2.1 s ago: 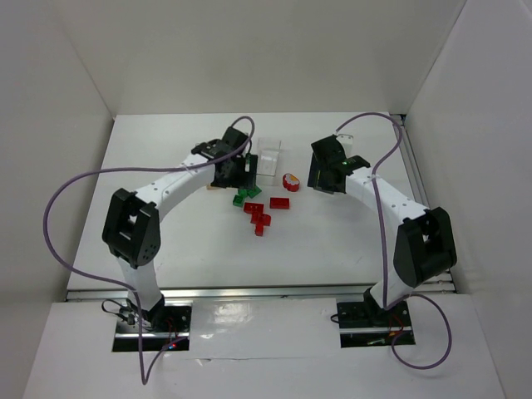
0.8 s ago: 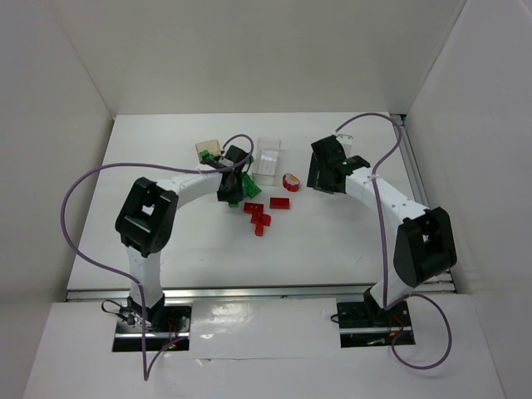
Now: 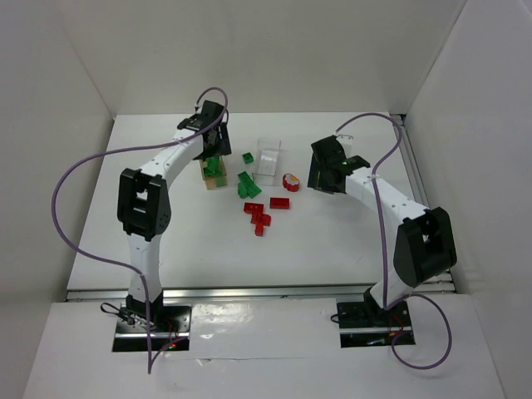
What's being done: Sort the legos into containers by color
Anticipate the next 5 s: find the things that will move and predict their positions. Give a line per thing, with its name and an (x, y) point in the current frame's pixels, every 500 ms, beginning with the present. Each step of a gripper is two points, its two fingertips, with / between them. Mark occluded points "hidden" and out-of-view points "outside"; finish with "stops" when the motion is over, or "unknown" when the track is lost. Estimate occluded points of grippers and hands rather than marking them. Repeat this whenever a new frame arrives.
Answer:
green rounded brick: (243, 191) (243, 191) (241, 192) (237, 191) (230, 171) (206, 154) (209, 160) hidden (209, 160) stops
robot's left gripper: (203, 157)/(224, 154) (227, 174)/(245, 174) (231, 193)/(248, 189) (234, 191)/(238, 190) (226, 166)/(230, 165) (203, 149)/(209, 146) (215, 157)/(231, 154) (238, 192)/(259, 188) (241, 190)/(263, 192) (253, 192)/(267, 193) (249, 189)/(258, 190)

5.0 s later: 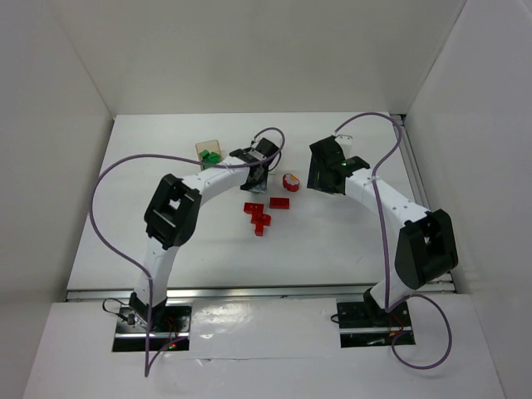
long green brick: hidden (244, 180) (244, 180) (244, 180) hidden (245, 182) (236, 177) (215, 162) (212, 160) (212, 160) hidden
robot's left gripper: (249, 189)/(258, 190) (209, 160)/(219, 159) (206, 160)/(221, 157) (237, 191)/(248, 190) (238, 185)/(258, 180) (239, 183)/(252, 180) (240, 170)/(247, 169) (198, 154)/(213, 150) (216, 155)/(231, 153) (230, 145)/(245, 141) (236, 154)/(251, 150)

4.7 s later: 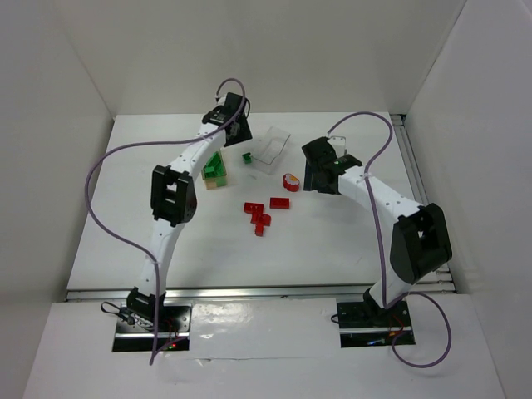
small green brick: (247, 158) (247, 159) (245, 157) (229, 165) (215, 170) (209, 170) (209, 170) hidden hidden hidden hidden
red oval printed brick: (291, 182) (291, 182) (291, 182) (291, 182) (291, 182) (291, 182) (291, 182) (291, 182) (293, 182) (282, 164) (271, 147)
robot's left gripper: (234, 143)/(247, 139) (236, 159)/(252, 154) (242, 161)/(249, 159) (221, 143)/(230, 141) (207, 166)/(220, 164) (203, 161)/(226, 158) (198, 160)/(225, 157) (203, 173)/(230, 170) (204, 176)/(231, 174) (203, 177)/(230, 174) (197, 176)/(223, 174)
robot's right gripper: (315, 187)/(341, 190) (315, 189)/(341, 191) (315, 189)/(341, 191) (313, 190)/(339, 192) (311, 190)/(337, 192) (307, 187)/(333, 188) (293, 188)/(320, 187) (278, 189)/(302, 185) (286, 181)/(299, 179) (279, 139)/(294, 139) (263, 136)/(286, 136)

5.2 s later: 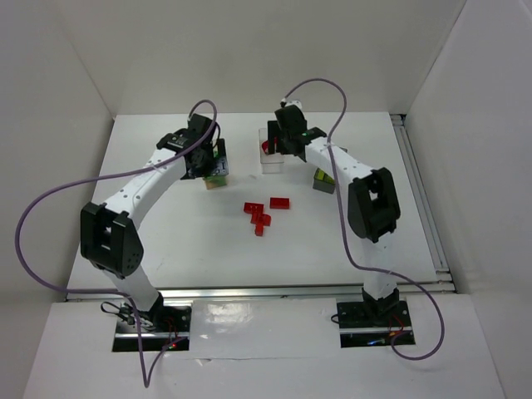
red rectangular brick: (279, 203) (279, 203) (279, 203) (276, 170) (271, 151) (270, 160) hidden (270, 160) (270, 160) hidden (270, 160)
red studded brick: (254, 209) (254, 209) (254, 209) (254, 209) (254, 209) (254, 209) (254, 209) (254, 207) (256, 204) hidden (269, 156)
robot's left gripper: (195, 176)/(221, 173) (189, 179)/(216, 175) (191, 180)/(217, 175) (191, 180)/(218, 175) (189, 179)/(216, 175) (189, 179)/(215, 174) (187, 182)/(213, 176) (185, 184)/(212, 178) (179, 182)/(205, 176) (173, 183)/(198, 175) (172, 184)/(197, 175)
robot's right gripper: (272, 148)/(293, 147) (265, 195)/(291, 194) (269, 201)/(292, 201) (270, 174)/(289, 174) (266, 138)/(289, 141) (276, 151)/(296, 153) (249, 205)/(273, 197) (247, 214)/(266, 201) (250, 198)/(258, 194) (257, 152)/(266, 149) (263, 145)/(282, 142)

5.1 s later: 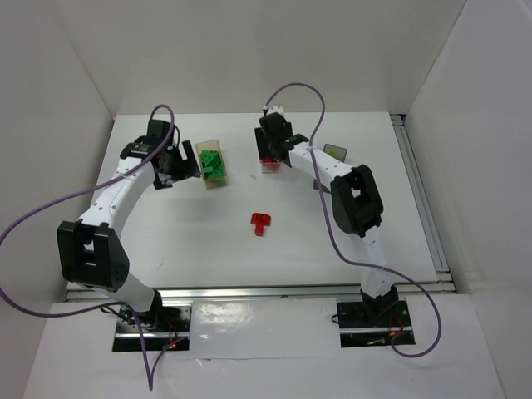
red rounded brick: (261, 219) (261, 219) (262, 219) (266, 207) (272, 187) (271, 153) stops
small red brick: (259, 230) (259, 230) (260, 229) (261, 229) (261, 229) (261, 229) (261, 229) (261, 229) (260, 230) hidden (269, 143)
robot's right gripper: (265, 152)/(284, 148) (248, 202)/(272, 192) (252, 224)/(272, 210) (264, 208)/(272, 204) (264, 175)/(274, 173) (262, 144)/(275, 143) (271, 159)/(289, 157) (250, 212)/(274, 206) (251, 229)/(269, 226) (255, 213)/(265, 211) (272, 141)/(283, 141)

